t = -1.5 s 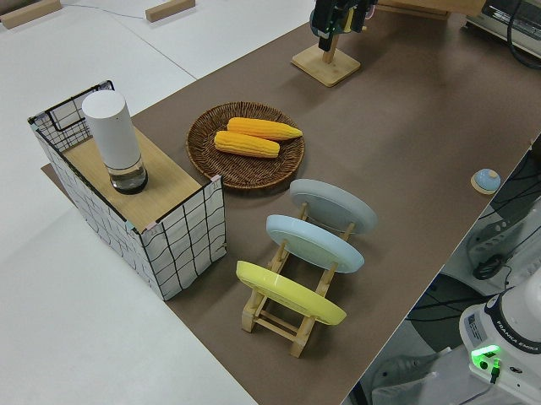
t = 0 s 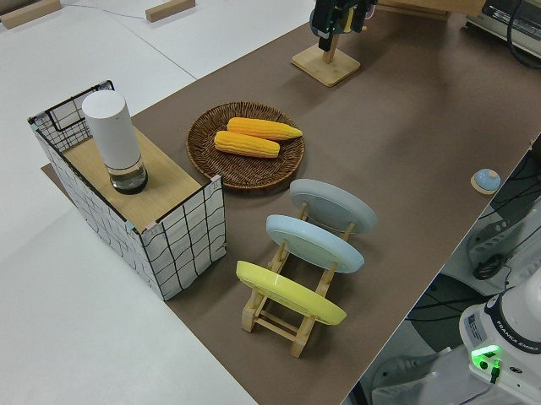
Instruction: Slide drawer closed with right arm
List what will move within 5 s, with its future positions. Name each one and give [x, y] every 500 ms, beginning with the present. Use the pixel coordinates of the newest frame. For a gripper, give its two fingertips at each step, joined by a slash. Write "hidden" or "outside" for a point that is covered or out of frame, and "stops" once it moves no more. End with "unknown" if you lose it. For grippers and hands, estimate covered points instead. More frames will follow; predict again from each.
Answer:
robot gripper: outside outside outside outside outside outside outside [434, 5]/[438, 6] [429, 5]/[433, 6] [421, 3]/[426, 4] [417, 2]/[421, 3]

